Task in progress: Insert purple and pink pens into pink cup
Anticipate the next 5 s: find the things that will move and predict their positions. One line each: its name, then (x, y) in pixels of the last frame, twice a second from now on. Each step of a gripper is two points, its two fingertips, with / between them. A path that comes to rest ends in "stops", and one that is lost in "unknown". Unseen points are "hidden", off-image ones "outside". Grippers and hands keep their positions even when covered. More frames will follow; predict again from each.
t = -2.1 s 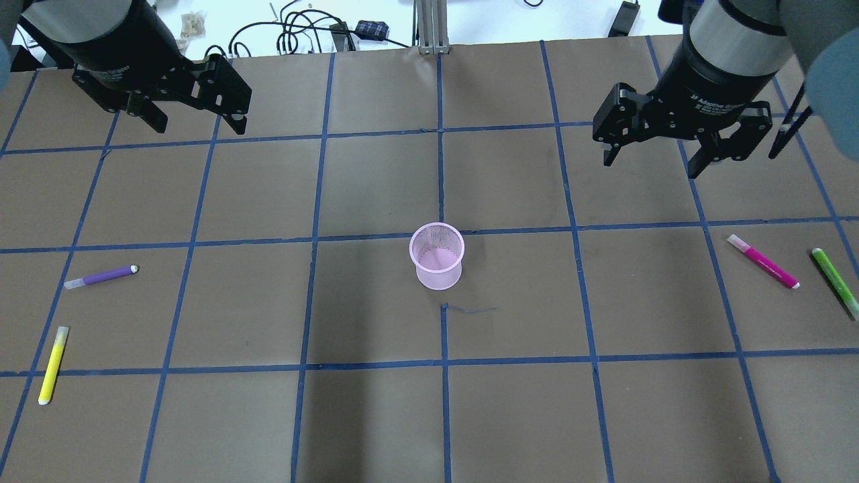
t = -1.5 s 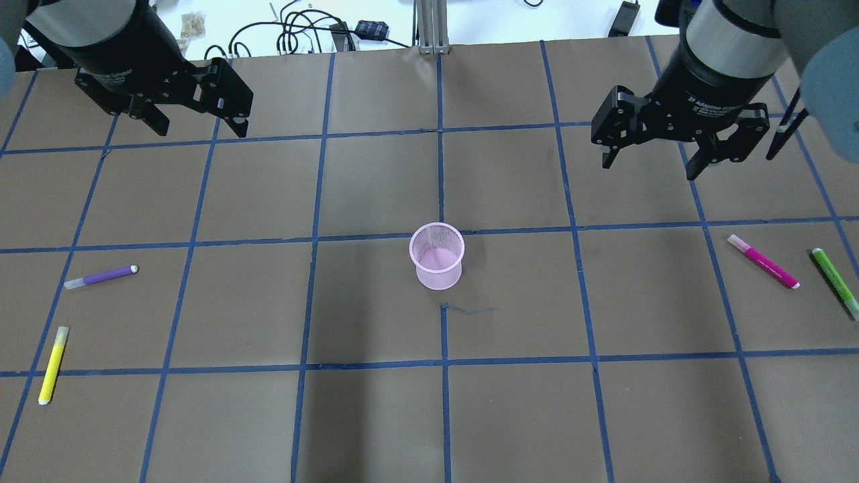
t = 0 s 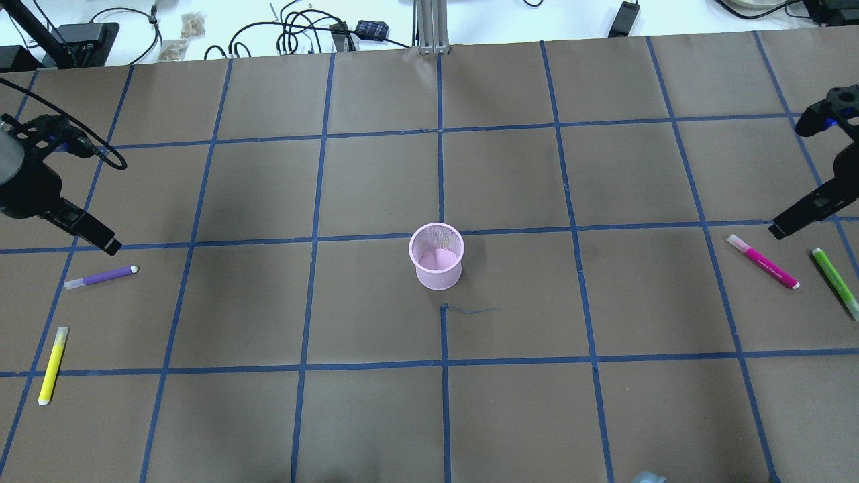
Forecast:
purple pen: (101, 276) (101, 276) (101, 276) (101, 276) (101, 276) (100, 275) (99, 272) (96, 270) (102, 267) (115, 260) (128, 254)
pink pen: (764, 262) (764, 262) (764, 262) (764, 262) (764, 262) (766, 255) (764, 227) (685, 177) (614, 165) (550, 191) (486, 217)
robot's left gripper: (76, 226)/(116, 247) (93, 238)/(124, 263) (93, 252)/(122, 277) (96, 254)/(121, 281) (111, 245)/(132, 275) (118, 248)/(136, 275) (128, 258)/(134, 267) (125, 253)/(129, 259) (133, 239)/(137, 245) (145, 226)/(151, 231) (160, 221)/(166, 226)
robot's right gripper: (776, 228)/(826, 203) (782, 272)/(810, 235) (787, 279)/(810, 243) (780, 280)/(800, 248) (780, 280)/(793, 259) (788, 274)/(792, 267) (798, 242)/(803, 235) (722, 179)/(728, 172) (608, 179)/(614, 170) (511, 198)/(514, 187) (478, 224)/(481, 214)

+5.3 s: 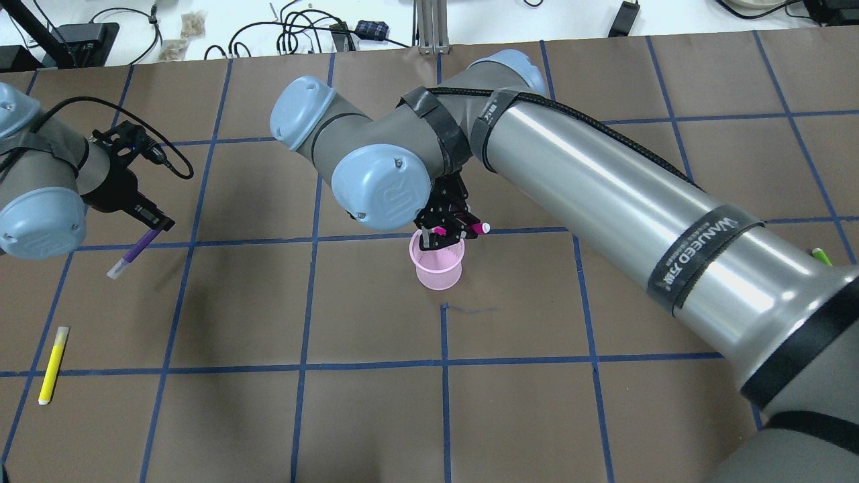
purple pen: (136, 251) (140, 251) (153, 243) (175, 230) (254, 204) (346, 186) (401, 182) (406, 174) (417, 185) (426, 200) (430, 210)
pink pen: (451, 231) (454, 241) (449, 246) stops
robot's left gripper: (164, 222)/(170, 227) (169, 223)/(175, 228) (180, 215)/(186, 220) (198, 199)/(204, 203) (270, 168)/(277, 171) (361, 143)/(369, 146) (414, 136)/(424, 139) (411, 117)/(422, 119) (409, 131)/(420, 133) (431, 151)/(441, 154) (436, 158)/(446, 161)
robot's right gripper: (475, 234)/(477, 224) (476, 246)/(477, 236) (470, 256)/(474, 236) (479, 233)/(495, 180) (567, 160)/(610, 116) (614, 116)/(674, 91) (605, 119)/(668, 103) (602, 157)/(674, 160) (588, 164)/(662, 170) (595, 163)/(671, 168) (618, 167)/(698, 169)

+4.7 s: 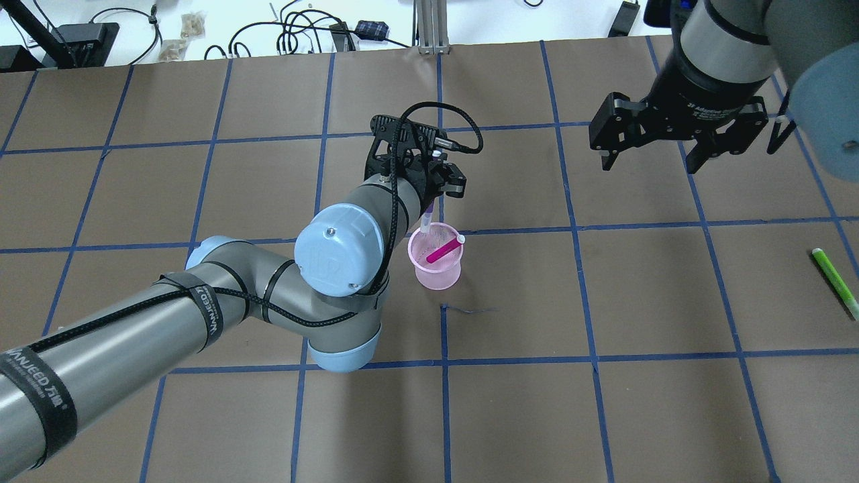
purple pen: (428, 207) (431, 213) (431, 222) (431, 227) (431, 229) (431, 229) hidden hidden hidden hidden hidden
robot's left gripper: (433, 156)/(444, 158) (437, 161)/(447, 163) (436, 171)/(446, 174) (436, 178)/(447, 181) (425, 176)/(458, 184) (424, 178)/(458, 185) (428, 184)/(462, 190) (429, 189)/(464, 195) (429, 193)/(467, 197) (430, 193)/(469, 197) (427, 177)/(472, 183)
robot's right gripper: (608, 164)/(685, 167) (620, 168)/(699, 170) (618, 168)/(697, 171) (614, 167)/(695, 170) (605, 176)/(684, 183) (607, 176)/(685, 184) (617, 172)/(696, 180) (619, 177)/(698, 185) stops

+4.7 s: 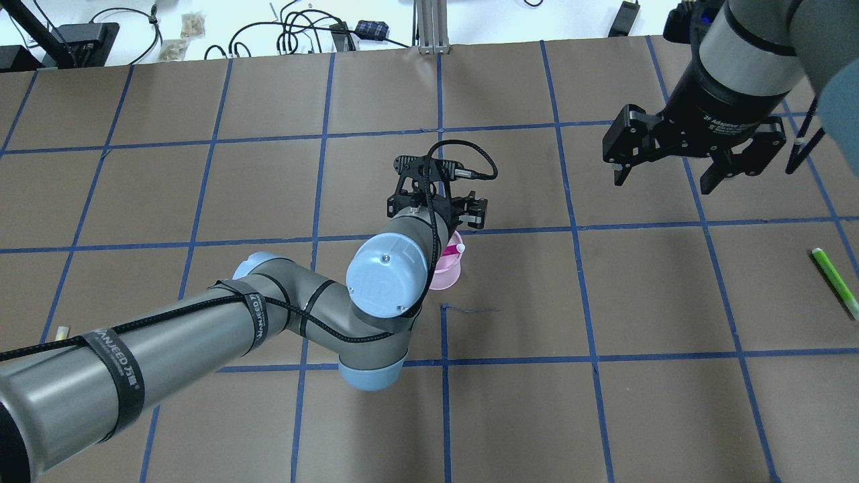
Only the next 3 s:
robot's left gripper: (429, 191)/(471, 196) (418, 159)/(464, 165) (335, 139)/(387, 140) (263, 137)/(327, 136) (203, 136)/(273, 141) (216, 129)/(285, 135) (211, 132)/(282, 139)

